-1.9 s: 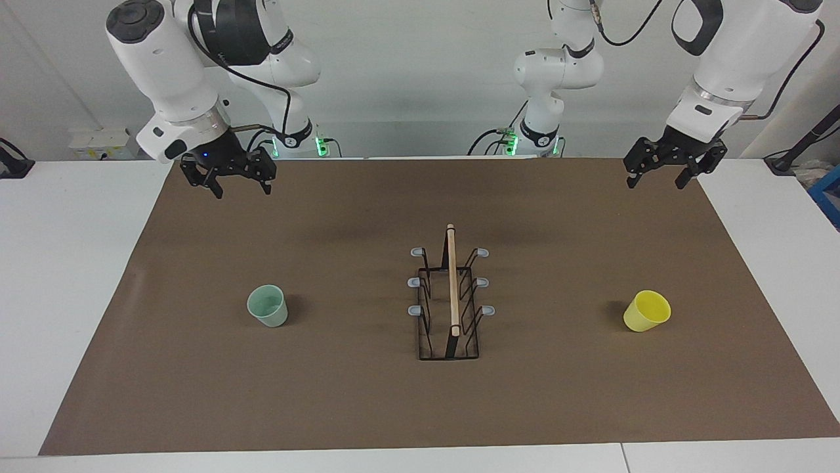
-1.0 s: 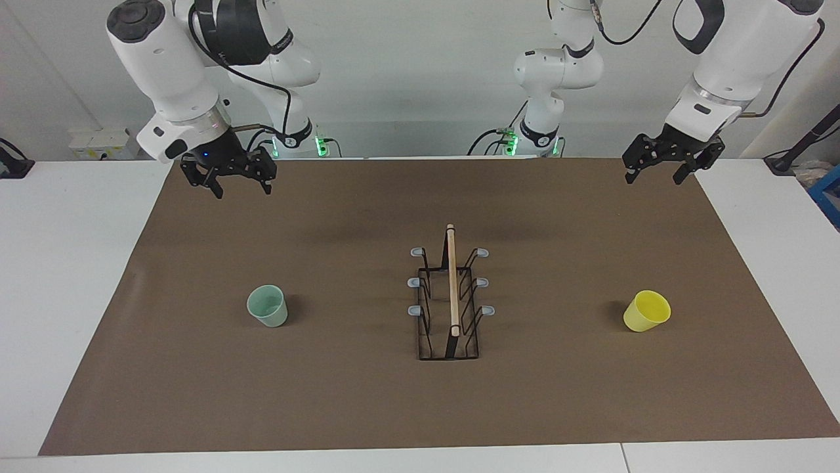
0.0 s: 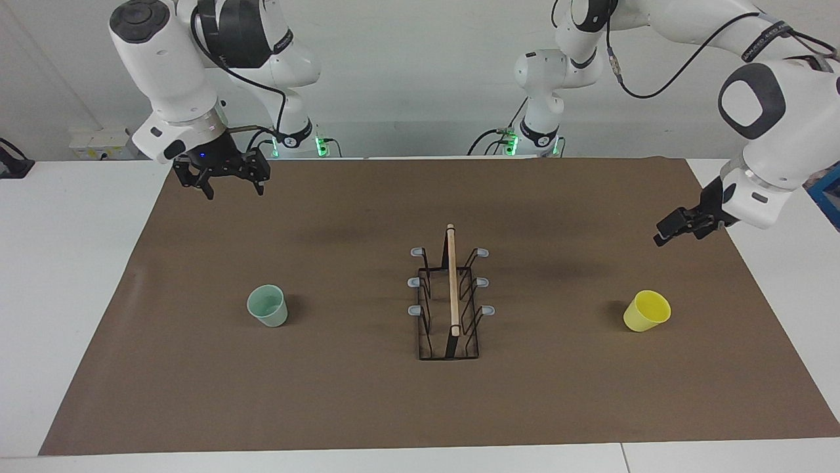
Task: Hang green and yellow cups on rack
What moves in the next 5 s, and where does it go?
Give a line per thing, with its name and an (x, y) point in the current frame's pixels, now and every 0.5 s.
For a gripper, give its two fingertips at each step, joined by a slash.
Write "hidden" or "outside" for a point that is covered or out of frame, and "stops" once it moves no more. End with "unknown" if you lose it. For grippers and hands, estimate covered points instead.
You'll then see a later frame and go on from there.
green cup: (268, 306) (268, 306) (268, 306) (268, 306) (268, 306) (268, 306) (268, 306) (259, 308) (253, 307) (249, 305) (240, 301)
yellow cup: (647, 311) (647, 311) (647, 311) (647, 311) (647, 311) (639, 322) (630, 335) (623, 326) (615, 307) (567, 277) (521, 258)
robot's left gripper: (660, 238)/(698, 232) (657, 291)/(681, 270) (669, 327)/(682, 299) (679, 349)/(675, 316) (673, 338)/(656, 306) (660, 340)/(633, 309) (648, 348)/(622, 322) (642, 346)/(623, 324) (624, 315)/(617, 293) (566, 288)/(574, 267) (522, 278)/(538, 260)
robot's right gripper: (214, 195)/(260, 192) (205, 206)/(250, 194) (216, 237)/(249, 216) (239, 284)/(258, 257) (263, 310)/(271, 281) (281, 318)/(281, 290) (284, 323)/(282, 296) (269, 333)/(262, 306) (265, 331)/(259, 312) (262, 331)/(257, 313) (249, 326)/(249, 307)

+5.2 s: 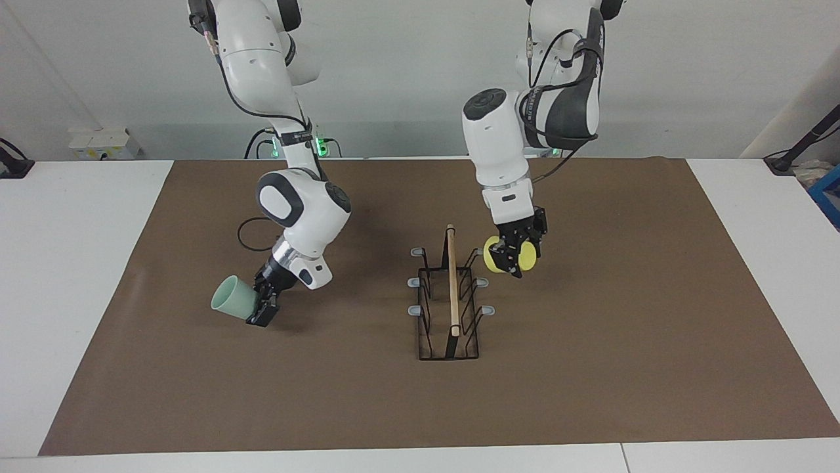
green cup: (235, 298) (253, 279) (286, 273) (339, 247) (378, 230) (397, 233) (415, 236) (417, 239) (422, 244) (425, 250) (423, 254)
yellow cup: (509, 255) (480, 251) (476, 259) stops
robot's left gripper: (504, 270)/(522, 252) (485, 258)/(511, 235) (511, 261)/(545, 240) (562, 263)/(601, 249) (615, 258)/(653, 252) (643, 229)/(683, 227) (649, 196)/(692, 195) (633, 186)/(677, 186) (635, 185)/(678, 185) (623, 186)/(668, 187) (621, 187)/(666, 188)
robot's right gripper: (246, 319)/(251, 300) (271, 303)/(285, 285) (308, 299)/(327, 281) (350, 259)/(372, 238) (392, 238)/(414, 214) (419, 230)/(442, 208) (414, 248)/(435, 228) (416, 252)/(437, 232) (420, 254)/(440, 235) (424, 263)/(442, 243) (426, 265)/(444, 246)

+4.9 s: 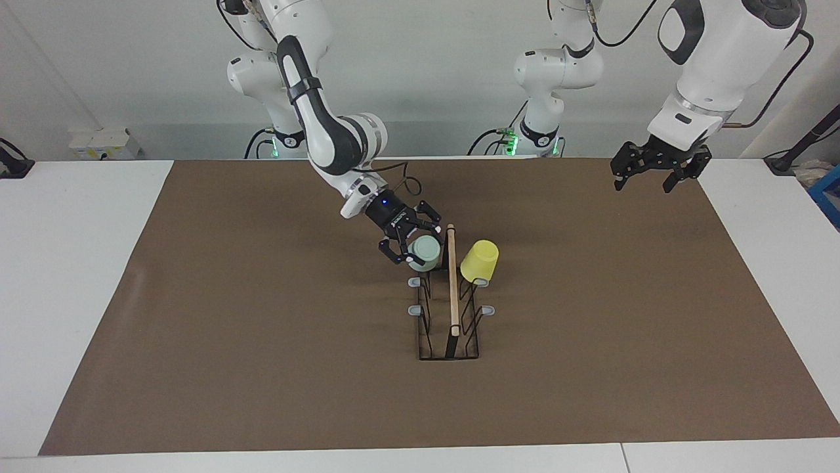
robot's right gripper: (425, 265)/(443, 245) (424, 270)/(442, 251) (414, 273)/(441, 246) (410, 270)/(441, 244) (394, 272)/(425, 248) (374, 282)/(404, 259) (363, 289)/(385, 262) (341, 277)/(360, 241) (307, 248)/(333, 213) (274, 223)/(310, 198) (263, 189)/(305, 176)

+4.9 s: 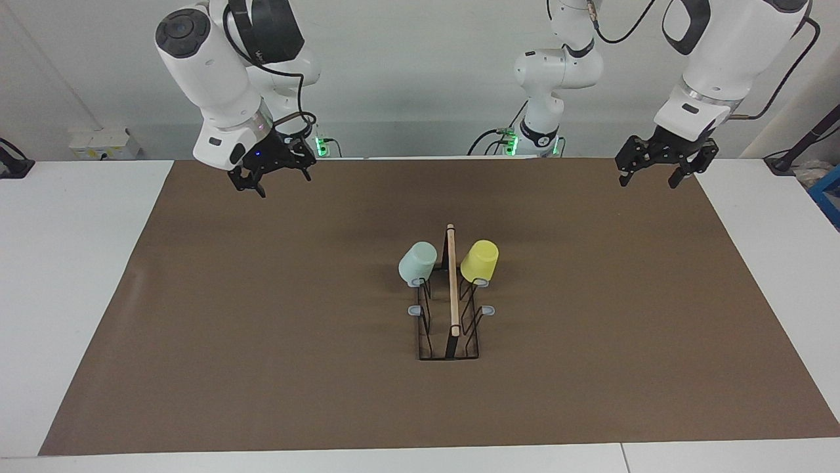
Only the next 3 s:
robot's right gripper: (265, 194)/(306, 179) (245, 189)/(288, 180) (232, 185)/(277, 181) (239, 189)/(285, 190) stops

